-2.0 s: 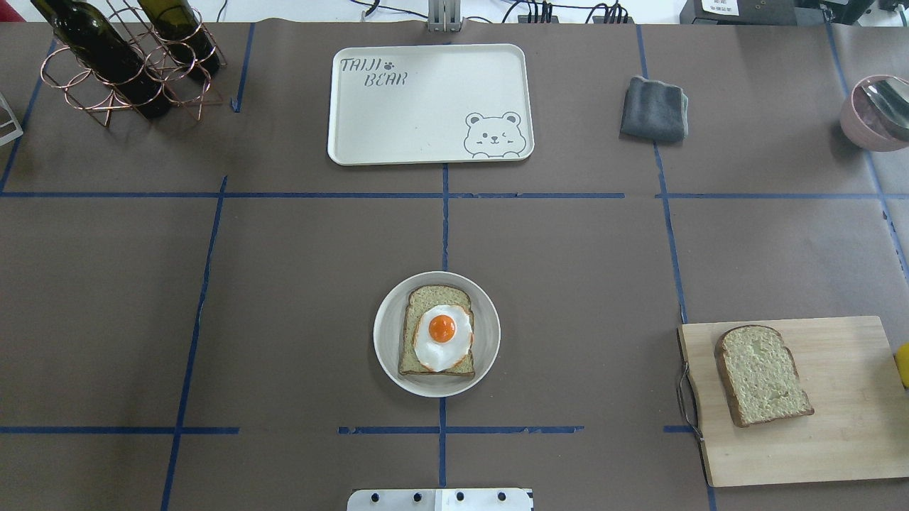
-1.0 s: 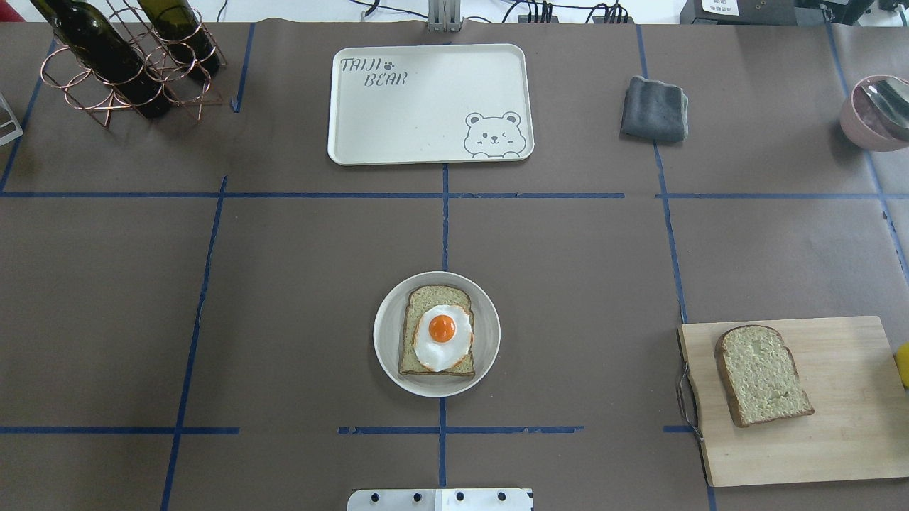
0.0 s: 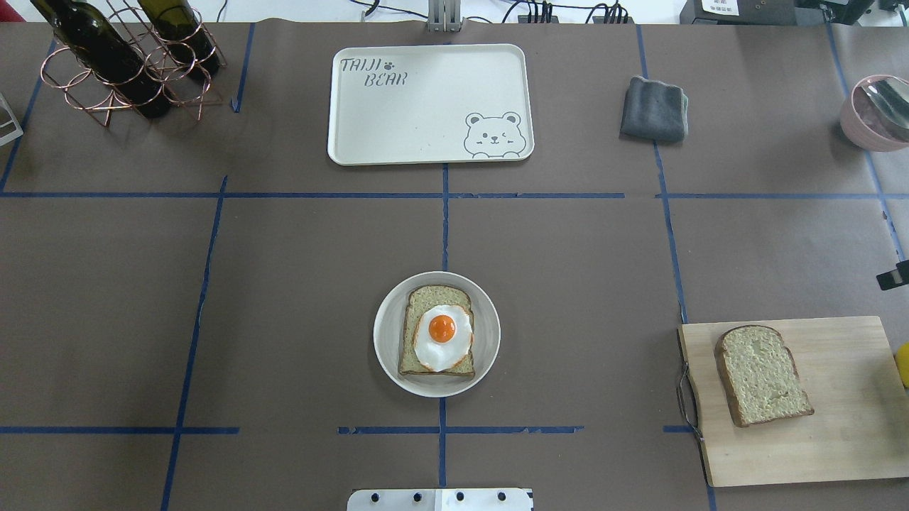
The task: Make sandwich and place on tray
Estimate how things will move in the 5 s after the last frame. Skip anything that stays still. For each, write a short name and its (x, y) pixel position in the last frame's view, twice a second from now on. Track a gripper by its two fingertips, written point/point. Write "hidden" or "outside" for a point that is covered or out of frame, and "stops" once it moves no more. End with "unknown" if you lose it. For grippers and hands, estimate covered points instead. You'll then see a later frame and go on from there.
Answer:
plain bread slice: (763, 376) (763, 376) (763, 376) (763, 376) (765, 376) (766, 376) (761, 374) (736, 369) (573, 332) (475, 336) (430, 335)
robot's right gripper: (885, 282)/outside (807, 326)/(854, 330) (779, 367)/(824, 373) (779, 376)/(812, 379) (787, 378)/(800, 380) (791, 378)/(796, 379) (784, 375)/(789, 376) (735, 355)/(737, 356) (596, 332)/(599, 333) (478, 345)/(481, 346) (457, 341)/(460, 342)

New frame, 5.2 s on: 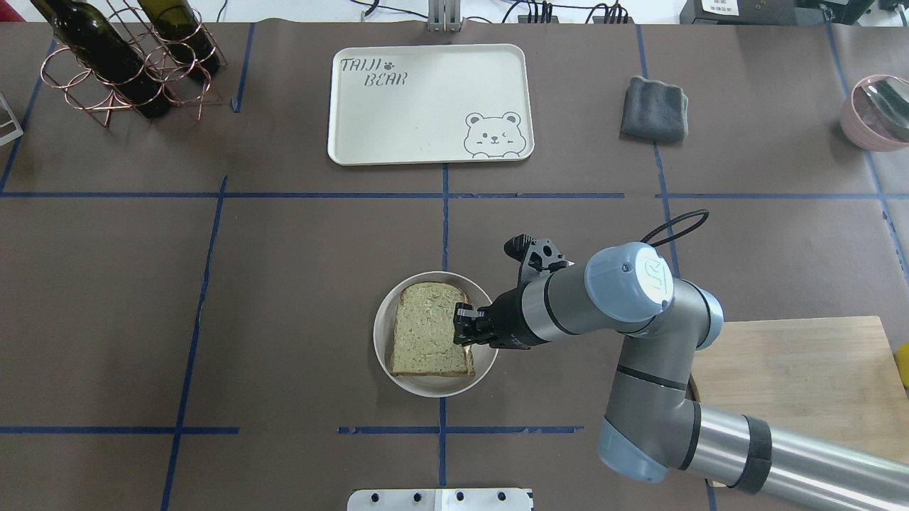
plain bread slice: (430, 331) (430, 329) (429, 331) (429, 331) (429, 331) (429, 331) (429, 331) (429, 331) (429, 331) (432, 327) (435, 288)
round white plate: (436, 334) (436, 334) (436, 334) (436, 334) (436, 334) (436, 334) (436, 334) (436, 334) (436, 334) (438, 330) (442, 292)
bread slice with egg: (438, 332) (438, 332) (438, 332) (438, 332) (438, 332) (438, 332) (438, 332) (438, 332) (438, 332) (440, 329) (444, 292)
robot's left gripper: outside outside outside (103, 243)/(145, 240) (259, 299)/(306, 289) (336, 329)/(372, 319) (356, 341)/(382, 335) (366, 345)/(388, 339) (374, 345)/(390, 341) (383, 343)/(385, 342) (395, 332)/(397, 330)
robot's right gripper: (458, 338)/(461, 339) (455, 334)/(469, 339) (459, 309)/(502, 327) (562, 256)/(606, 281) (658, 223)/(701, 249) (684, 223)/(726, 249) stops

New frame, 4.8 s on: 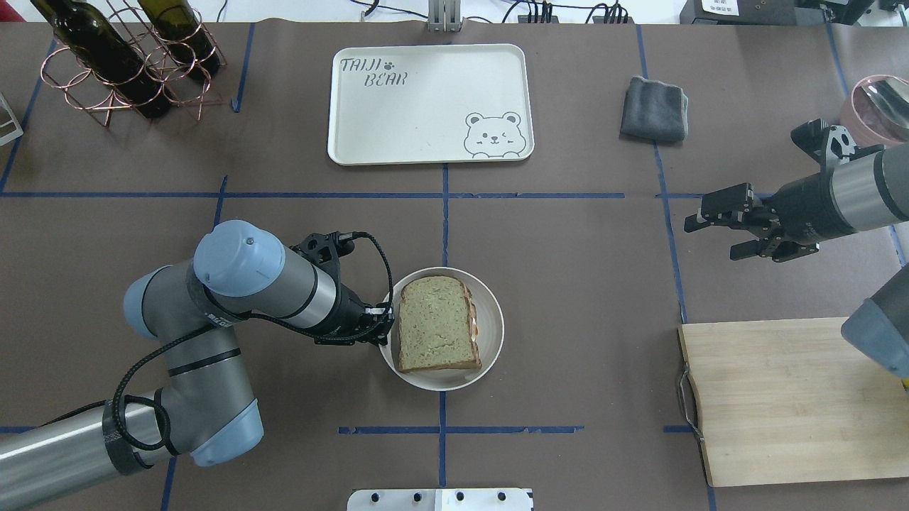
plain bread slice: (435, 324) (436, 253) (435, 170) (431, 106) (427, 92) (427, 93) (427, 97) (423, 103) stops
round white plate: (440, 328) (443, 257) (442, 175) (437, 111) (432, 95) (430, 96) (430, 101) (426, 109) stops
bread slice with egg: (442, 326) (447, 258) (447, 178) (442, 114) (436, 98) (435, 99) (435, 104) (430, 110) stops
robot's left gripper: (388, 341)/(390, 340) (398, 299)/(400, 297) (407, 218)/(408, 216) (410, 150)/(411, 148) (403, 140)/(403, 139) (405, 144)/(406, 142) (401, 151)/(407, 142) (357, 167)/(364, 159) (276, 193)/(289, 187) (145, 190)/(179, 191) outside/(7, 214)
robot's right gripper: (686, 227)/(728, 253) (686, 226)/(728, 252) (685, 225)/(727, 251) (685, 225)/(728, 250) (686, 226)/(728, 250) (686, 226)/(728, 251) (685, 226)/(728, 251) (699, 212)/(741, 238) (751, 200)/(794, 221) (834, 213)/(884, 218) outside

